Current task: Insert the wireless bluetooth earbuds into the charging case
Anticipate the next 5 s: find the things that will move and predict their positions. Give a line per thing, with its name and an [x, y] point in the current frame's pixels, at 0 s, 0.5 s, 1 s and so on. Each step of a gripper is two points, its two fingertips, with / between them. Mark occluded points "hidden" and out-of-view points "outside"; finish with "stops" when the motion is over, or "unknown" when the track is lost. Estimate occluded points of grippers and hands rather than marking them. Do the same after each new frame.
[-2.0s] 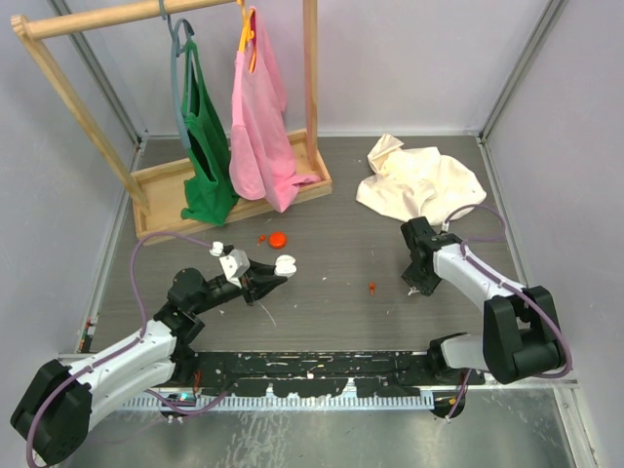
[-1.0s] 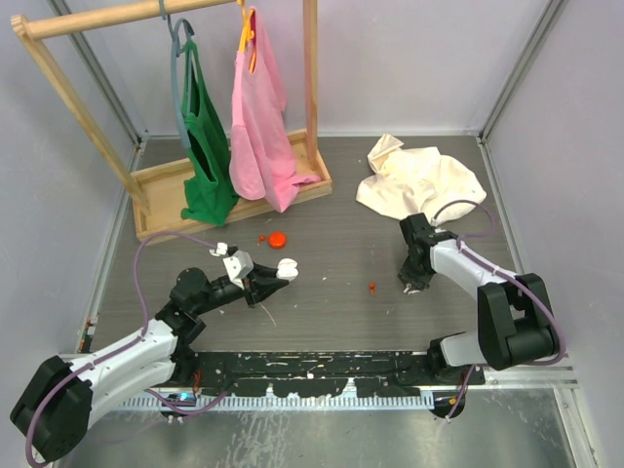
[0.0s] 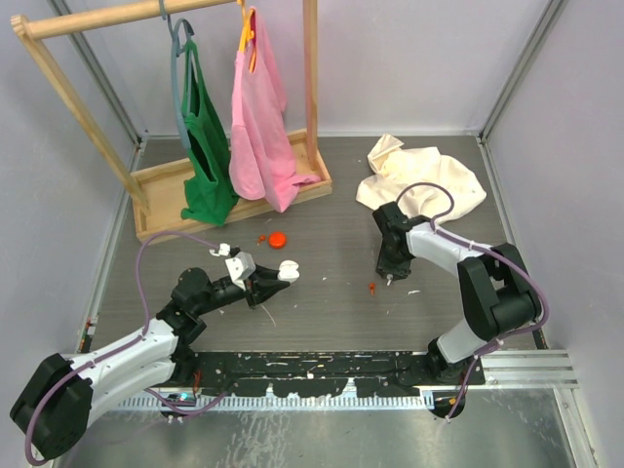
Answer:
white charging case: [289, 271] [289, 272] [290, 273] [287, 267] [285, 261] [283, 256] stops
robot's left gripper: [286, 275]/[288, 281] [286, 277]/[289, 282] [287, 277]/[289, 283] [286, 274]/[288, 280] [283, 264]/[285, 270] [281, 260]/[284, 265] stops
robot's right gripper: [384, 276]/[395, 279] [384, 276]/[391, 278] [382, 274]/[388, 276] [350, 254]/[357, 253] [317, 237]/[323, 235] [291, 245]/[296, 241] [277, 253]/[282, 249] [275, 253]/[280, 248] [275, 256]/[280, 251] [270, 258]/[285, 246] [272, 255]/[297, 234]

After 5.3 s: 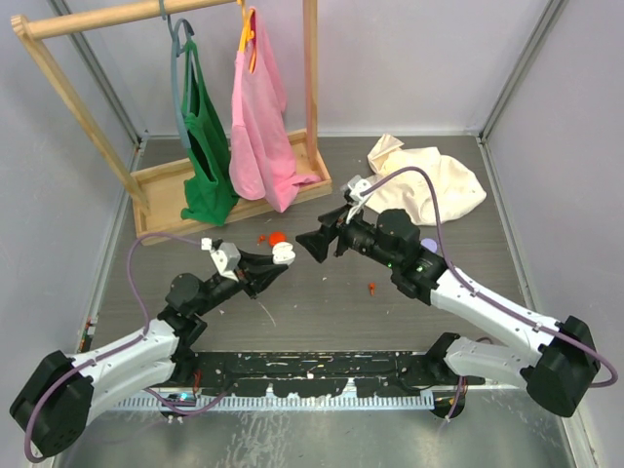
white charging case: [283, 254] [286, 251] [289, 248] [294, 249] [296, 250] [296, 251] [297, 251] [297, 252] [297, 253] [307, 255] [316, 261]
robot's left gripper: [282, 258]/[285, 263] [285, 255]/[288, 259] [289, 252]/[291, 258] [296, 254]/[298, 260] [297, 256]/[298, 262] [297, 256]/[298, 262] [298, 257]/[299, 263] [299, 258]/[300, 264] [298, 254]/[300, 269] [281, 253]/[292, 280] [238, 259]/[264, 266]
robot's right gripper: [297, 238]/[318, 219] [308, 259]/[320, 232] [309, 267]/[314, 238] [302, 270]/[302, 249] [301, 267]/[301, 251] [301, 266]/[300, 254] [302, 267]/[300, 254] [302, 264]/[301, 255] [302, 264]/[301, 255] [309, 265]/[310, 255] [319, 272]/[321, 263]

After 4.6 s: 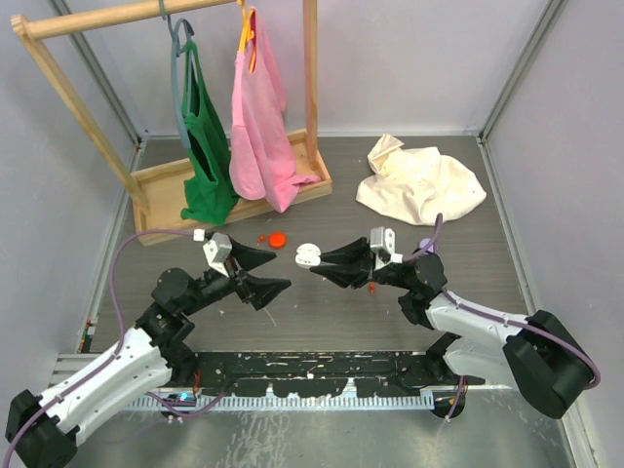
white charging case: [308, 255] [318, 262] [321, 264] [322, 264] [321, 266] [321, 266] [321, 265] [322, 263] stops
robot's left gripper: [276, 255]/[290, 279] [233, 261]/[260, 265] [208, 270]/[241, 264] [199, 261]/[224, 249] [201, 260]/[217, 253] [206, 253]/[216, 249] [222, 255]/[226, 254] [260, 277]/[265, 278] [264, 284]/[272, 288] [260, 279]/[278, 280] [258, 282]/[273, 279]
robot's right gripper: [311, 266]/[313, 256] [320, 273]/[323, 264] [323, 275]/[326, 267] [323, 274]/[326, 266] [323, 276]/[326, 267] [322, 277]/[326, 268] [323, 276]/[326, 268] [324, 273]/[327, 265] stops

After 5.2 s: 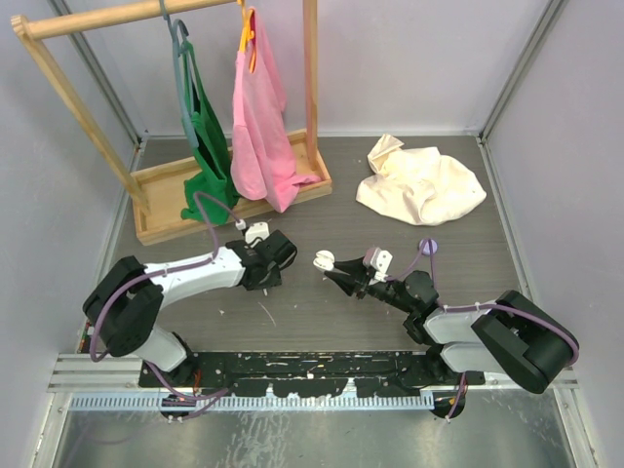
robot's left gripper: [258, 283]/[271, 280] [258, 283]/[269, 281] [261, 285]/[269, 283] [263, 284]/[267, 283] [270, 270]/[274, 270] [292, 251]/[295, 253] [320, 249]/[322, 252] [332, 252]/[334, 256] stops

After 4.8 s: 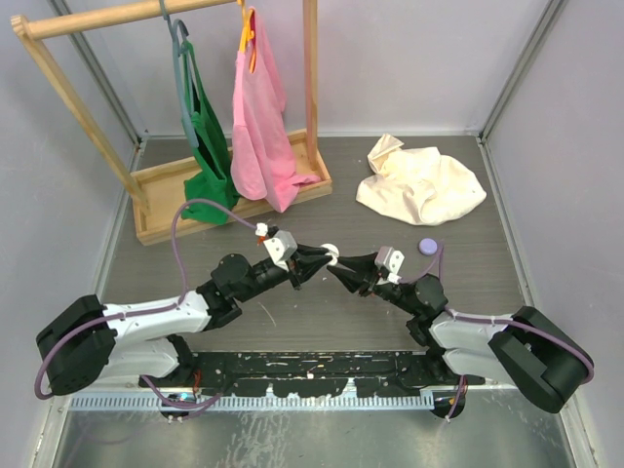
robot's left gripper: [329, 251]/[331, 254] [326, 253]/[329, 258] [325, 259]/[328, 263] [300, 255]/[310, 264] [254, 273]/[275, 277] [213, 294]/[244, 282] [182, 314]/[206, 288] [156, 332]/[174, 301] [153, 347]/[157, 315] [150, 353]/[144, 321] [152, 352]/[143, 320]

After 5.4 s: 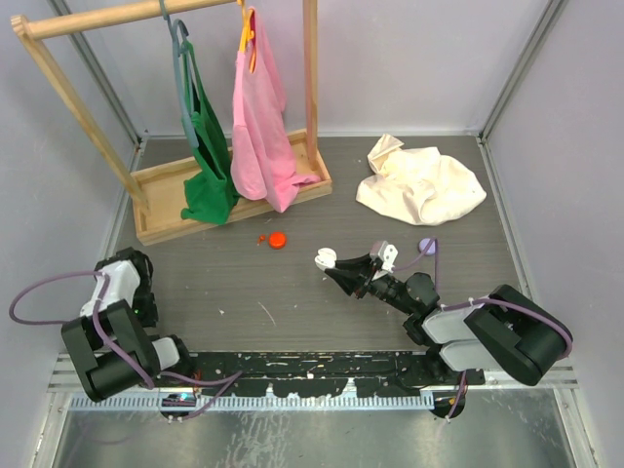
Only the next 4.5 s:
white earbud: hidden hidden hidden hidden [157, 328] [164, 323] [195, 309] [230, 296] [253, 292] [255, 292]
robot's left gripper: [152, 354]/[147, 324] [158, 349]/[151, 319] [159, 348]/[151, 320] [158, 343]/[152, 327] [153, 330]/[152, 325] [161, 324]/[161, 320] [191, 309]/[193, 304] [232, 293]/[236, 289] [248, 290]/[266, 281] [252, 293]/[271, 286]

